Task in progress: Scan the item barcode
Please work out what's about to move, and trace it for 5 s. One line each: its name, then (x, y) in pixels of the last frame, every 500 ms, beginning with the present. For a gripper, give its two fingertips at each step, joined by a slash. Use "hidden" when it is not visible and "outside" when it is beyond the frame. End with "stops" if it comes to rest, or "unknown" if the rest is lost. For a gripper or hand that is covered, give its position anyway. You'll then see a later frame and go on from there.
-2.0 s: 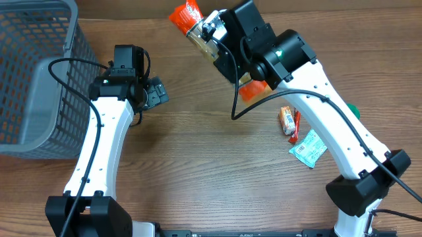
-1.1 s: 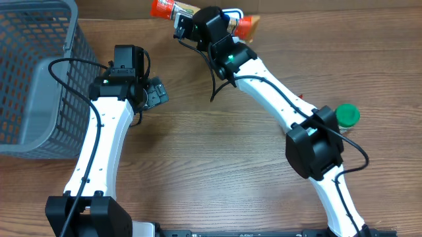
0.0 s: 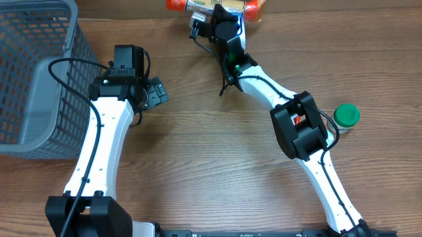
long pasta packet with orange ends: (216, 5) (208, 13) (203, 22) (209, 20) (242, 30) (240, 107) (249, 120) (251, 122) (266, 119) (270, 118) (270, 118)
robot's right gripper: (218, 4)/(218, 4) (209, 15)/(209, 15) (206, 26)/(206, 26) (211, 17)/(211, 17) (243, 16)/(243, 16) (240, 97)/(240, 97) (236, 116)/(258, 107) (229, 119)/(231, 119) (246, 117)/(249, 116) (242, 108)/(270, 106) (241, 109)/(271, 106)

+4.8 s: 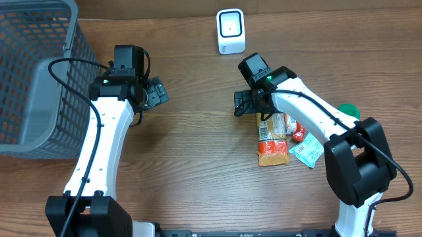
robot's right gripper: (241, 109)/(271, 106) (241, 109)/(271, 106) (240, 108)/(270, 106) (230, 101)/(263, 97) (257, 83)/(297, 77) (341, 125)/(382, 122) (336, 149)/(372, 144) (337, 136)/(372, 123) (311, 136)/(345, 124) (304, 140)/(337, 132) (304, 140)/(336, 132)

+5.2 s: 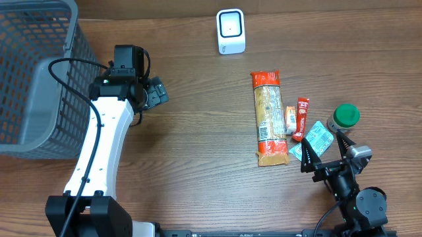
robot's left gripper: (126, 109)/(156, 95) (126, 109)/(156, 95) (126, 109)/(156, 95) (126, 109)/(156, 95) (113, 102)/(146, 85) (79, 120)/(118, 99) (85, 144)/(123, 124) (90, 148)/(124, 131) (87, 123)/(124, 124) (98, 132)/(133, 135) (125, 135)/(153, 130)

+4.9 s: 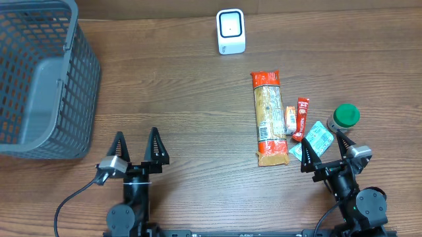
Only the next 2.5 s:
robot's left gripper: (121, 132)/(151, 129) (130, 142)/(161, 137) stops

